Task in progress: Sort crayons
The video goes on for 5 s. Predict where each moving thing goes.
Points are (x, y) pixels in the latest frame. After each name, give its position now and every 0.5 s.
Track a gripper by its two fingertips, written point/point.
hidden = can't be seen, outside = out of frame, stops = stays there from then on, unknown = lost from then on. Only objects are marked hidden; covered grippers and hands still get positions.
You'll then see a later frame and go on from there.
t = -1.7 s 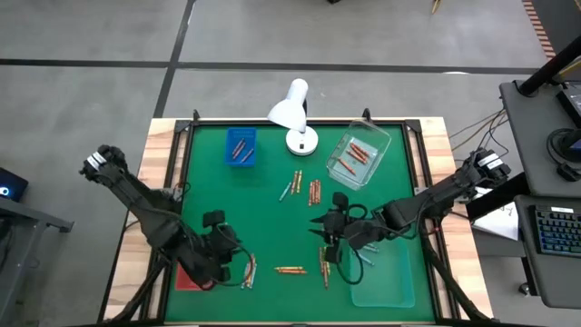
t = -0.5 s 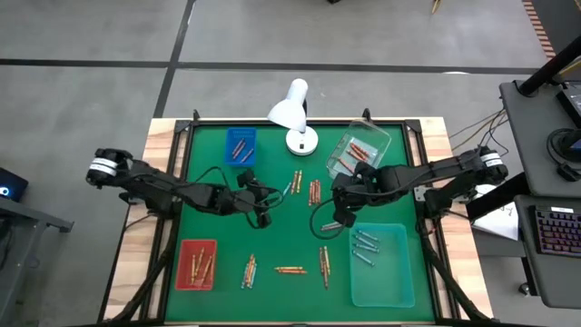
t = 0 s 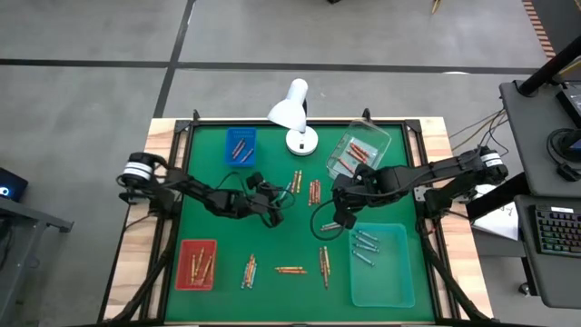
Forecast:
light blue crayon: (285, 192) (285, 192) (285, 192) (285, 192) (283, 195) (286, 198) (289, 202) (276, 204) (275, 210) (278, 209) (281, 209)
robot's left gripper: (282, 188)/(286, 196) (284, 188)/(288, 195) (282, 188)/(286, 194) (283, 191)/(285, 192) (285, 189)/(285, 189) (294, 193)/(294, 193) (289, 202)/(289, 202) (277, 204)/(277, 204) (277, 209)/(277, 209) (278, 209)/(278, 209) (284, 209)/(284, 209)
robot's right gripper: (341, 199)/(343, 194) (340, 199)/(343, 194) (339, 200)/(342, 194) (339, 200)/(342, 194) (337, 202)/(339, 196) (327, 215)/(329, 210) (313, 228)/(314, 222) (297, 230)/(297, 223) (290, 228)/(291, 220) (286, 216)/(287, 207) (283, 211)/(285, 198)

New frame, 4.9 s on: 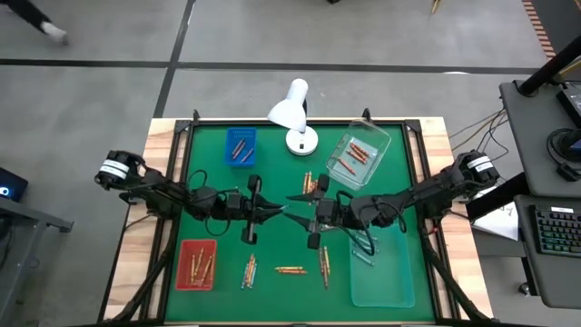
light blue crayon: (280, 209) (286, 210) (293, 211) hidden hidden hidden hidden hidden (366, 259) stops
robot's left gripper: (282, 209)/(282, 209) (286, 209)/(286, 211) (287, 205)/(286, 215) (286, 206)/(285, 218) (286, 204)/(286, 216) (286, 200)/(286, 212) (287, 201)/(286, 213) (288, 204)/(288, 215) (285, 200)/(284, 211) (276, 197)/(275, 209) (268, 179)/(269, 190)
robot's right gripper: (283, 211)/(286, 198) (284, 211)/(285, 209) (287, 212)/(287, 211) (332, 242)/(332, 241) (371, 252)/(372, 252) (371, 253)/(372, 248) (370, 254)/(372, 248) (361, 258)/(362, 254) (339, 242)/(340, 237) (326, 218)/(327, 214) (318, 217)/(318, 213)

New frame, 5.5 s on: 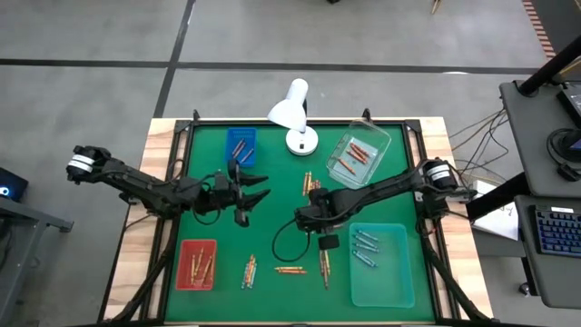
robot's left gripper: (268, 178)/(270, 189) (269, 180)/(271, 191) (270, 183)/(273, 193) (289, 195)/(292, 205) (300, 184)/(304, 192) (301, 180)/(306, 187) (301, 180)/(306, 187) (300, 181)/(305, 188) (298, 179)/(303, 186) (293, 179)/(296, 183) (295, 183)/(295, 183)
robot's right gripper: (318, 224)/(317, 220) (317, 225)/(317, 219) (317, 222)/(317, 217) (325, 215)/(325, 210) (331, 214)/(331, 210) (332, 222)/(332, 218) (332, 223)/(332, 219) (332, 223)/(332, 219) (332, 222)/(332, 218) stops

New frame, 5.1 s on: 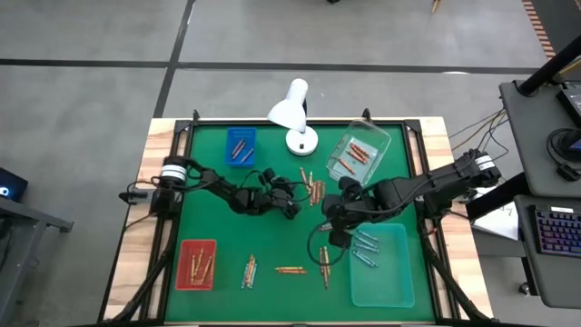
robot's left gripper: (295, 183)/(295, 184) (279, 173)/(279, 173) (261, 165)/(261, 166) (253, 161)/(253, 161) (251, 155)/(251, 155) (250, 149)/(250, 149) (251, 151)/(251, 151) (250, 150)/(250, 150) (250, 149)/(250, 149) (247, 146)/(247, 146) (238, 138)/(238, 138)
robot's right gripper: (327, 215)/(328, 211) (318, 193)/(319, 191) (307, 182)/(308, 181) (297, 177)/(298, 176) (298, 178)/(299, 177) (296, 181)/(297, 179) (298, 175)/(299, 173) (297, 181)/(296, 179) (300, 174)/(300, 172) (302, 173)/(302, 171) (302, 178)/(303, 172)

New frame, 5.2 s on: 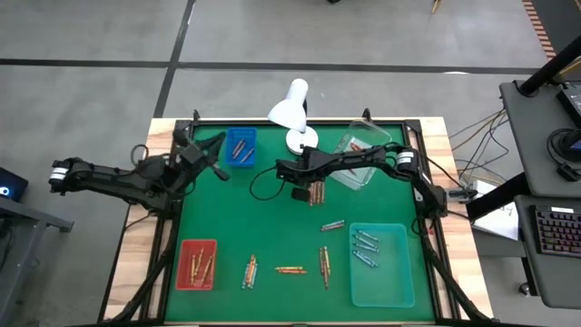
yellow crayon: (311, 183) (311, 183) (312, 183) (320, 180) (326, 178) stops
red-orange crayon: (312, 193) (312, 193) (313, 193) (320, 193) (326, 193) stops
orange crayon: (318, 192) (318, 192) (318, 192) (326, 192) (332, 193) stops
yellow-orange crayon: (322, 192) (322, 192) (322, 192) (331, 192) (338, 193) stops
robot's right gripper: (302, 176)/(304, 170) (301, 175)/(304, 170) (300, 177)/(303, 172) (299, 177)/(299, 175) (295, 176)/(295, 176) (295, 178)/(295, 178) (330, 154)/(330, 154) (347, 144)/(347, 143) (351, 150)/(351, 150) stops

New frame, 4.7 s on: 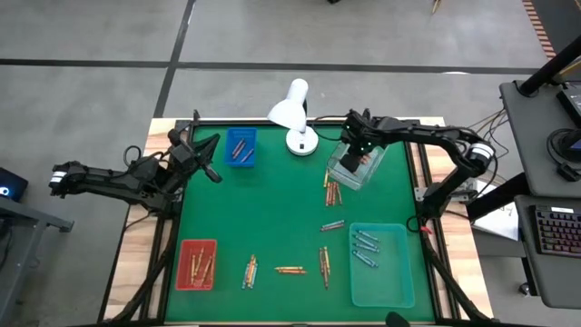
robot's left gripper: (219, 135)/(219, 135) (219, 135)/(219, 135) (222, 136)/(222, 136) (232, 142)/(232, 142) (253, 157)/(253, 157) (284, 173)/(284, 173) (310, 187)/(310, 187) (316, 184)/(317, 186) (319, 177)/(323, 183) stops
robot's right gripper: (350, 153)/(350, 152) (348, 154)/(349, 152) (347, 151)/(350, 146) (338, 151)/(341, 147) (331, 177)/(333, 174) (332, 197)/(333, 194) (339, 197)/(339, 194) (336, 195)/(337, 191) (336, 190)/(337, 186) stops

